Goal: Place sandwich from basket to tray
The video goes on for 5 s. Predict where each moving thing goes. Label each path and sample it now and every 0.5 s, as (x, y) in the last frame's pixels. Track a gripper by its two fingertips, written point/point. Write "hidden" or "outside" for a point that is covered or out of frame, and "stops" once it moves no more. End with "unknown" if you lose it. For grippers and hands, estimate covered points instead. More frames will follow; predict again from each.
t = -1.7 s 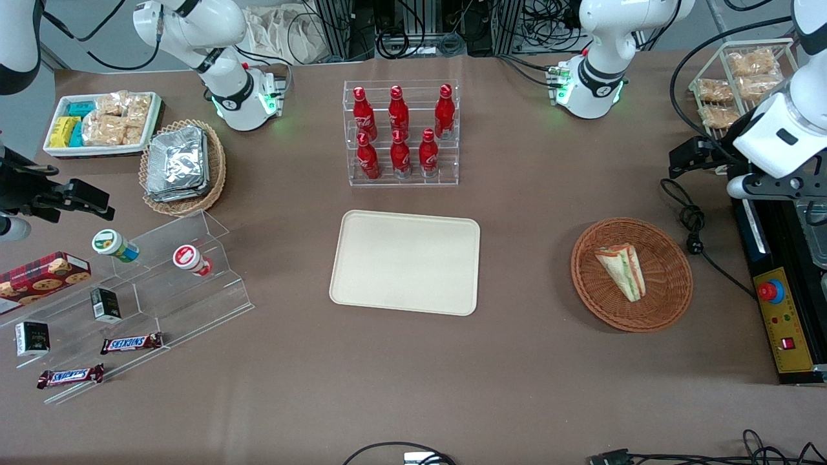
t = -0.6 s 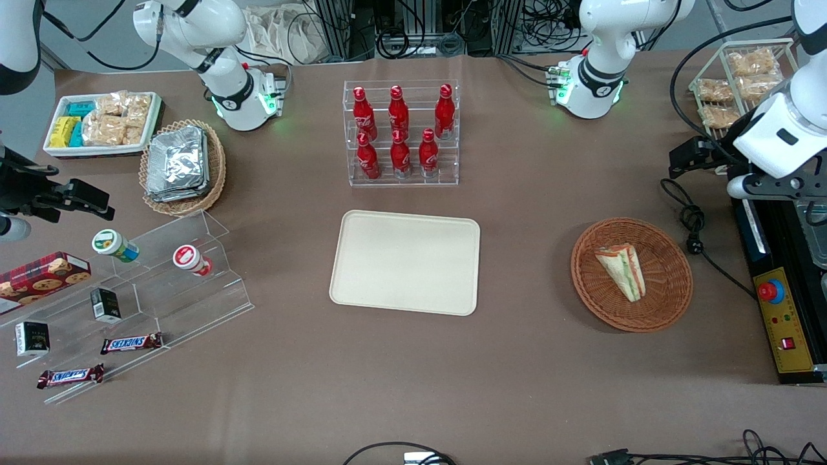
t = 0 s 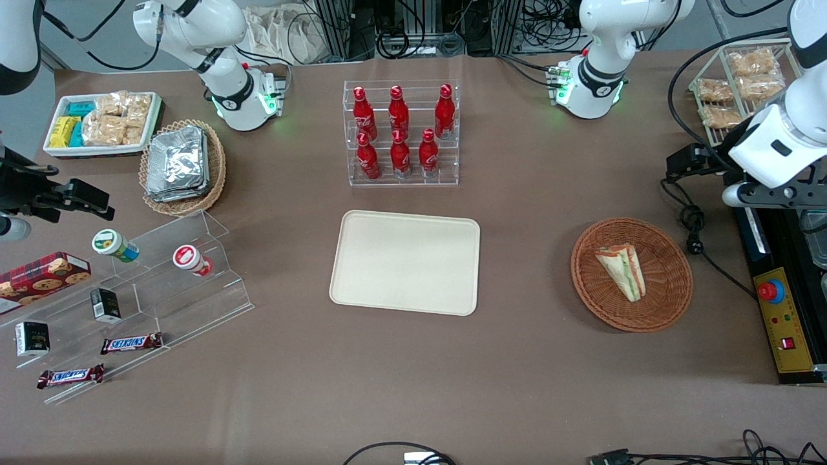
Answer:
wrapped triangular sandwich: (622, 271) (622, 271) (622, 271) (622, 271) (622, 271) (622, 271) (628, 268) (639, 263) (649, 257) (607, 249) (533, 246)
gripper: (670, 178)/(722, 180) (670, 179)/(723, 180) (656, 206)/(703, 206) (641, 243)/(684, 239) (625, 270)/(663, 263) (614, 277)/(648, 268) (606, 269)/(637, 262) (616, 268)/(627, 265) (641, 258)/(649, 257) (597, 242)/(606, 244) (522, 238)/(531, 239)

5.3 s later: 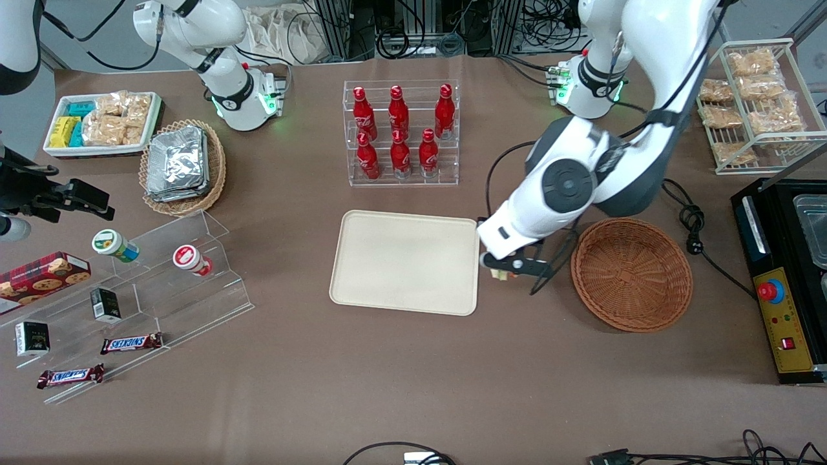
wrapped triangular sandwich: (500, 249) hidden hidden hidden hidden hidden hidden (455, 251) stops
gripper: (496, 238)/(505, 240) (467, 240)/(474, 241) (459, 242)/(465, 243) (452, 243)/(466, 246) (447, 250)/(481, 256) (502, 249)/(544, 250) (603, 217)/(654, 218) (650, 193)/(703, 194) (645, 188)/(697, 189) (634, 177)/(686, 179) (643, 180)/(696, 182)

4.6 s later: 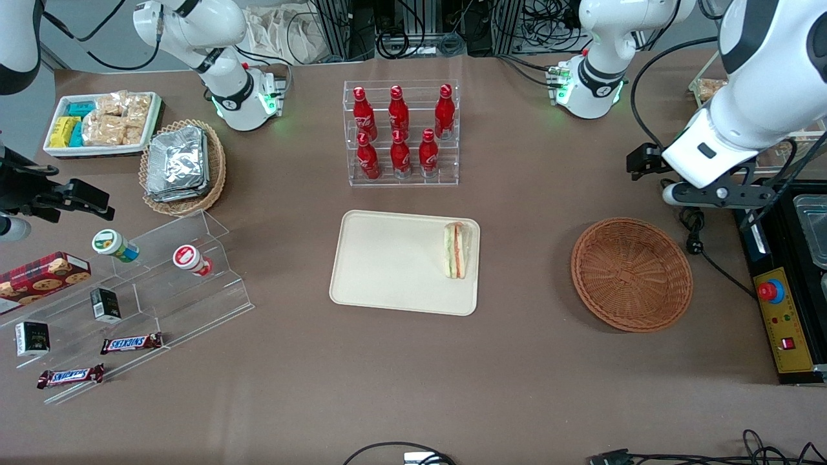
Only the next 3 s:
gripper: (636, 176)/(688, 178) (644, 180)/(696, 182) (646, 179)/(700, 181) (648, 178)/(703, 180) (648, 178)/(703, 181) (660, 180)/(713, 181) (659, 179)/(712, 180)

